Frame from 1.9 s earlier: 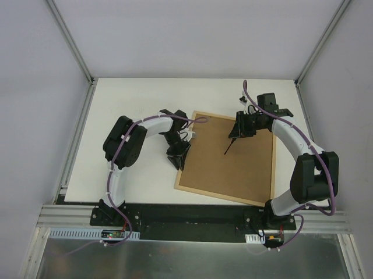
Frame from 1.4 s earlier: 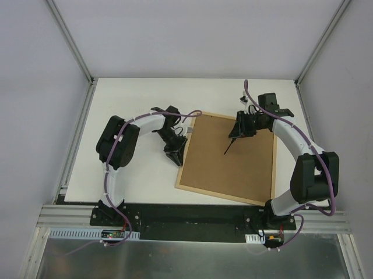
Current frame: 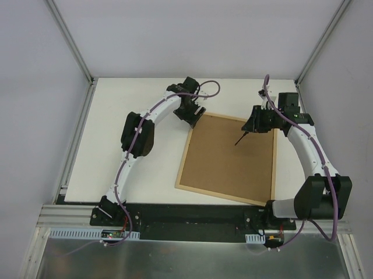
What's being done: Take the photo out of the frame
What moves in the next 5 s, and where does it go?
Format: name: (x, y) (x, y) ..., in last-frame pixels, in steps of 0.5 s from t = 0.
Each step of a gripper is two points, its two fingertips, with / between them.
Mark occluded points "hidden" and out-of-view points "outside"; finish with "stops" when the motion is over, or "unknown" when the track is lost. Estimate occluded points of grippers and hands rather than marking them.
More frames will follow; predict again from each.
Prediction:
wooden picture frame: (230, 156) (223, 156) (212, 157) (214, 159) (219, 159) (224, 160) (227, 162) (228, 163) (228, 163) (218, 154) (203, 134)
red-handled screwdriver: (247, 133) (251, 133) (257, 134) (258, 132) (257, 128) (257, 125) (270, 129) (279, 136) (277, 148) (268, 140) (251, 128)
robot's left gripper: (183, 120)/(193, 128) (180, 123)/(190, 132) (158, 133)/(168, 141) (170, 106)/(181, 115) (180, 117)/(187, 127) (178, 135)/(183, 142) (174, 143)/(181, 149) (195, 127)/(202, 136) (197, 132)/(199, 135) (183, 130)/(184, 131) (162, 137)/(163, 137)
robot's right gripper: (243, 129)/(246, 129) (243, 129)/(246, 129) (254, 131)/(258, 131) (252, 136)/(256, 135) (251, 135)/(255, 134) (251, 118)/(255, 117) (245, 103)/(249, 102) (272, 134)/(277, 134) (270, 142)/(274, 142) (261, 131)/(265, 131) (247, 121)/(250, 122)

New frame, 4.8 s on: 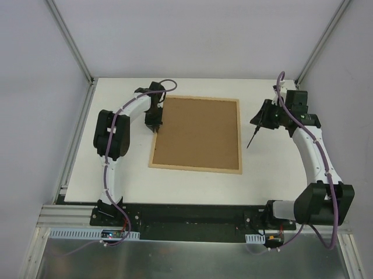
wooden picture frame: (198, 133) (213, 137) stops
red-handled screwdriver: (257, 129) (239, 124) (222, 116) (221, 117) (219, 121) (214, 134) (213, 143) (206, 144) (193, 151) (189, 147) (189, 144)
robot's left gripper: (156, 132)/(158, 132) (165, 133)/(174, 134) (198, 120)/(206, 121) (211, 128)/(215, 127) (212, 132)/(213, 132) (205, 147)/(206, 148) (200, 143)/(204, 148) (161, 138)/(170, 141) (161, 143)/(169, 145) (163, 145)/(172, 146) (166, 147)/(173, 146)
robot's right gripper: (251, 122)/(255, 123) (234, 117)/(236, 118) (216, 109)/(217, 111) (214, 108)/(215, 110) (214, 111)/(216, 115) (213, 134)/(215, 136) (211, 141)/(212, 142) (207, 139)/(209, 140) (191, 149)/(193, 150) (187, 144)/(189, 146) (188, 141)/(189, 143)

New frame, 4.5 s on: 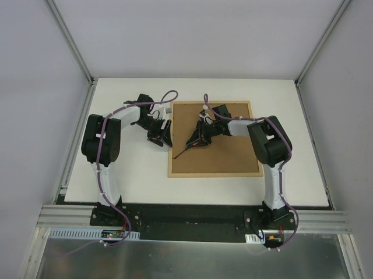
robot's left gripper: (164, 145)/(172, 145) (166, 147)/(173, 146) (167, 148)/(173, 147) (169, 149)/(171, 149) stops
robot's right gripper: (187, 144)/(189, 146) (187, 141)/(189, 143) (187, 145)/(189, 146) (186, 145)/(188, 147) (181, 141)/(183, 142) (176, 140)/(179, 140) (191, 136)/(193, 137) (183, 138)/(186, 140) (181, 138)/(183, 139) (181, 140)/(183, 141) (183, 137)/(185, 138)

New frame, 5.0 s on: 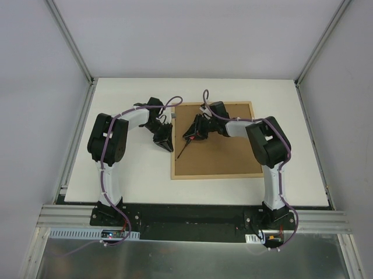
red-handled screwdriver: (188, 142) (185, 142) (182, 142) (188, 137) (195, 131) (201, 125) (202, 127) (203, 139) (202, 146) (197, 148) (193, 149)
robot's left gripper: (171, 151)/(172, 151) (171, 151)/(172, 151) (172, 151)/(173, 151) (172, 151)/(173, 151) (179, 136)/(187, 136) (197, 138)/(202, 138) (198, 141)/(199, 141) (198, 153)/(198, 153) (183, 138)/(189, 142) (165, 141)/(175, 142) (166, 144)/(175, 145)
robot's right gripper: (183, 137)/(185, 138) (181, 139)/(183, 140) (176, 137)/(178, 138) (173, 142)/(175, 143) (195, 120)/(197, 122) (194, 118)/(196, 120) (198, 120)/(200, 122) (203, 139)/(204, 140) (203, 151)/(205, 152) (196, 147)/(198, 149) (192, 148)/(193, 150)

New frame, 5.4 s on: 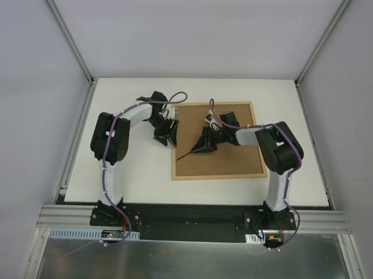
wooden picture frame: (216, 139) (216, 139) (216, 141) (217, 144) (217, 147) stops
red-handled screwdriver: (192, 152) (191, 152) (189, 153) (186, 151) (184, 150) (178, 152) (192, 141) (210, 123) (214, 130) (202, 129) (189, 127)
robot's left gripper: (168, 145)/(176, 146) (173, 146)/(175, 147) (173, 148)/(173, 148) (172, 151)/(173, 152) (171, 152)/(172, 152) (171, 152)/(172, 152) (167, 141)/(172, 141) (172, 127)/(177, 127) (174, 141)/(180, 142) stops
robot's right gripper: (192, 151)/(193, 152) (192, 152)/(193, 153) (190, 151)/(191, 152) (182, 149)/(185, 150) (177, 148)/(179, 149) (172, 149)/(174, 151) (190, 136)/(193, 137) (203, 114)/(206, 116) (213, 126)/(216, 128) (199, 125)/(202, 127) (184, 125)/(186, 127)

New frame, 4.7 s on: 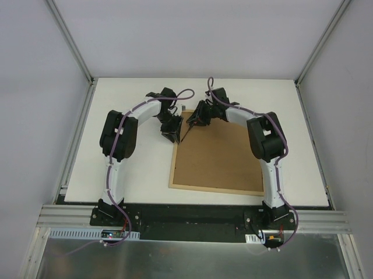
red-handled screwdriver: (191, 126) (190, 128) (190, 128) (187, 128) (191, 121) (196, 114) (192, 112) (189, 113) (188, 114) (198, 117) (219, 127)
robot's left gripper: (175, 142)/(179, 142) (175, 143)/(177, 143) (175, 143)/(177, 143) (175, 143)/(177, 144) (175, 143)/(177, 143) (176, 125)/(180, 125) (178, 130)/(180, 130) (179, 131)/(181, 131) (179, 133)/(181, 133) (176, 132)/(182, 133) (175, 127)/(182, 128)
robot's right gripper: (188, 122)/(190, 124) (184, 125)/(187, 126) (187, 124)/(189, 126) (181, 126)/(183, 127) (183, 122)/(186, 123) (192, 108)/(195, 110) (187, 107)/(190, 109) (184, 108)/(186, 109) (179, 110)/(182, 111) (185, 104)/(188, 104) (213, 133)/(216, 134)

